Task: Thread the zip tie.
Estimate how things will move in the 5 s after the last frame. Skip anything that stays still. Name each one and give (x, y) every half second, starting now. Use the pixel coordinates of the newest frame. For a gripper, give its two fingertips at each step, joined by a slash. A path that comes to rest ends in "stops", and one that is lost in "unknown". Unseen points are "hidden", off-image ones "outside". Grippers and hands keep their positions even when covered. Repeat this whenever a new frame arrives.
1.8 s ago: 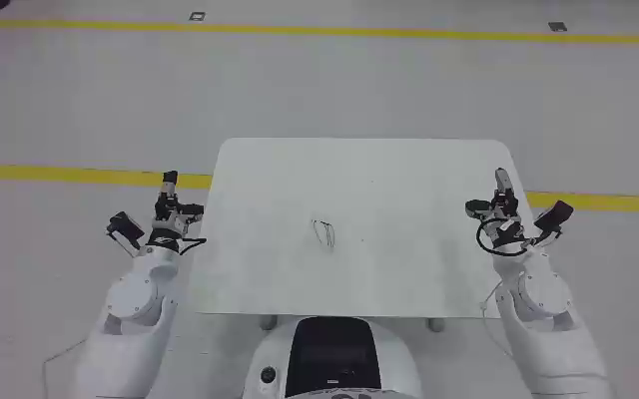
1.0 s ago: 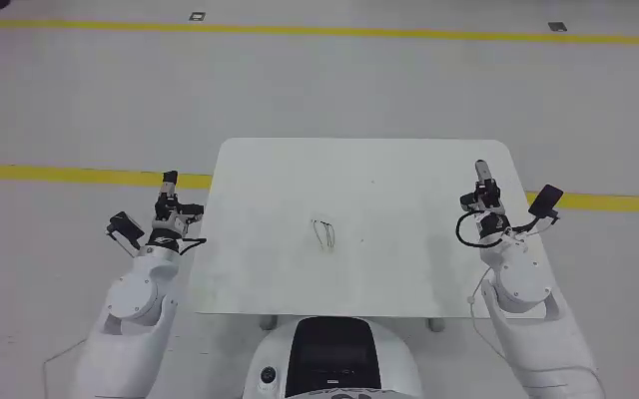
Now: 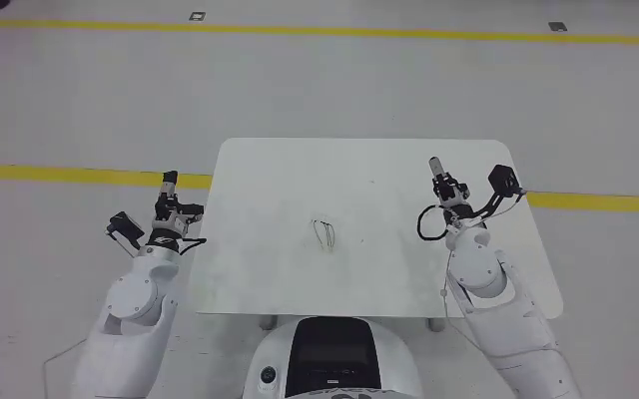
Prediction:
robot's right gripper: (432, 157)/(454, 188) (427, 157)/(459, 183) (397, 163)/(444, 177) (380, 167)/(433, 166) (354, 203)/(404, 180) (350, 209)/(397, 177) (325, 223)/(366, 188) (322, 225)/(364, 191) (296, 224)/(344, 201) (298, 225)/(346, 204) (293, 227)/(342, 214)

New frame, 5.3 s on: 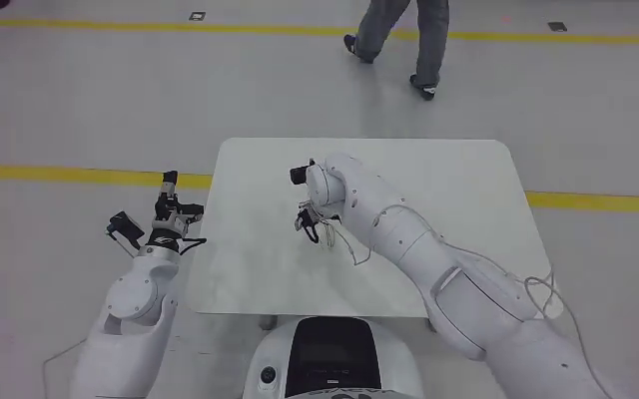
robot's right gripper: (293, 228)/(342, 215) (293, 236)/(340, 218) (292, 235)/(338, 217) (291, 236)/(337, 217) (304, 232)/(330, 222) (315, 231)/(327, 226) (316, 233)/(329, 228) (314, 234)/(326, 229) (316, 233)/(327, 230) stops

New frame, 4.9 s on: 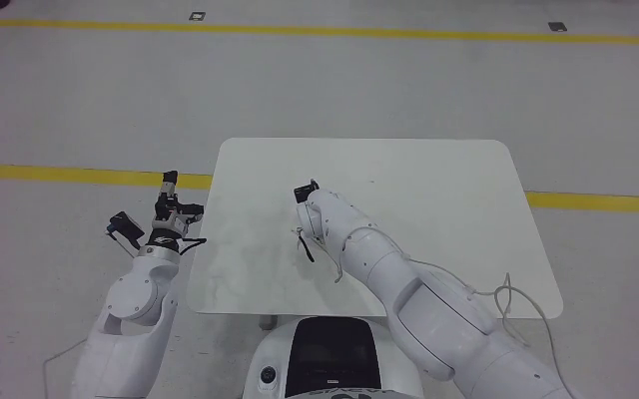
black zip tie: hidden hidden hidden hidden hidden hidden (318, 222) (317, 222) (290, 215) (285, 213) (290, 194)
robot's right gripper: (320, 233)/(327, 231) (322, 234)/(326, 233) (321, 233)/(326, 232) (322, 234)/(327, 233) (324, 227)/(324, 227) (318, 218)/(318, 217) (324, 221)/(324, 221) (322, 223)/(323, 223) (289, 212)/(289, 212) (285, 211)/(285, 211) (291, 190)/(292, 190)

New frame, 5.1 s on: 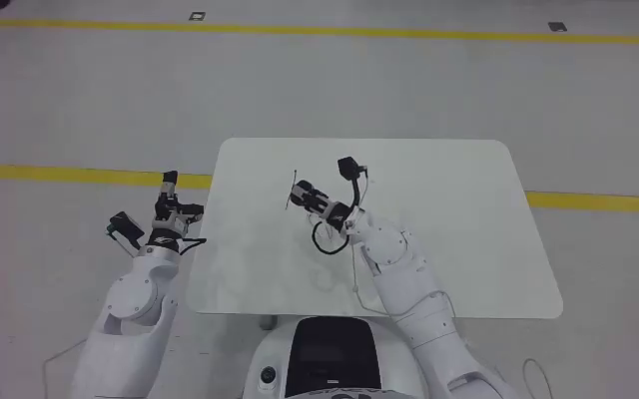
robot's left gripper: (193, 207)/(169, 172) (193, 207)/(169, 172) (193, 207)/(169, 172) (193, 207)/(169, 172) (193, 207)/(169, 172) (193, 207)/(169, 172) (193, 207)/(169, 172) (191, 205)/(167, 171) (150, 190)/(174, 180) (141, 185)/(193, 183) (139, 185)/(204, 188)

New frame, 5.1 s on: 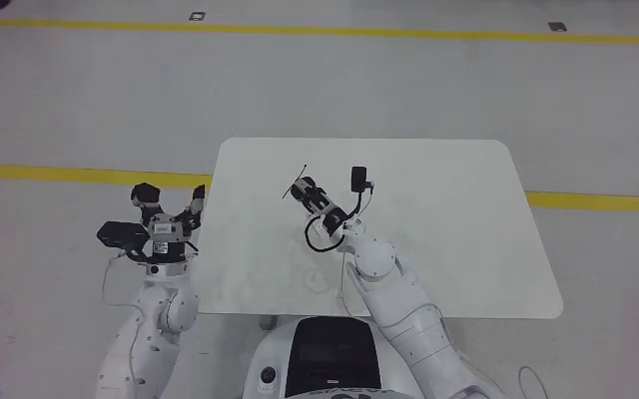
black zip tie: (296, 182) (298, 182) (299, 184) (300, 186) (299, 187) (297, 189) (293, 191) (285, 195) stops
robot's left gripper: (139, 185)/(204, 188) (131, 183)/(210, 192) (136, 186)/(212, 201) (156, 188)/(224, 212) (172, 182)/(230, 215) (190, 178)/(231, 219) (207, 180)/(240, 224) (235, 178)/(257, 224) (243, 178)/(264, 225) (243, 172)/(265, 218) (250, 175)/(267, 213)
robot's right gripper: (296, 179)/(296, 179) (298, 179)/(298, 179) (303, 180)/(303, 180) (300, 183)/(300, 184) (300, 184)/(300, 184) (297, 187)/(297, 187) (296, 189)/(296, 189) (284, 193)/(284, 193) stops

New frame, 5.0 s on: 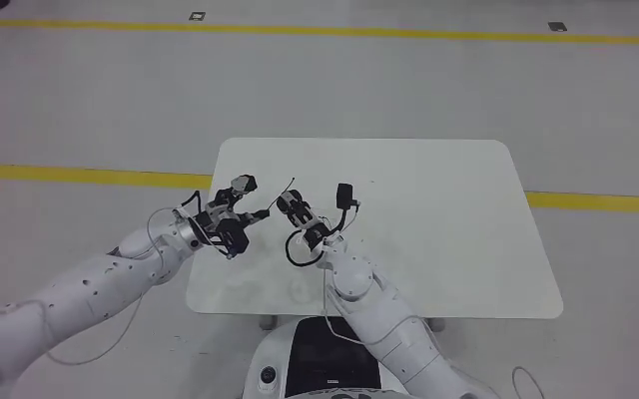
black zip tie: (282, 194) (278, 196) (277, 195) (281, 193) (283, 192) (280, 192) (277, 193) (274, 195) (268, 197) stops
robot's left gripper: (250, 175)/(267, 214) (254, 175)/(270, 212) (259, 178)/(270, 207) (261, 181)/(270, 204) (263, 183)/(271, 203) (265, 184)/(272, 202) (268, 189)/(272, 198) (271, 194)/(271, 195) (262, 197)/(262, 198) stops
robot's right gripper: (283, 191)/(283, 192) (279, 194)/(279, 194) (277, 193)/(278, 194) (282, 190)/(282, 191) (285, 188)/(285, 189) (280, 191)/(280, 192) (279, 190)/(279, 191) (278, 192)/(278, 192) (286, 177)/(291, 197) (288, 176)/(295, 203) (288, 176)/(295, 203)

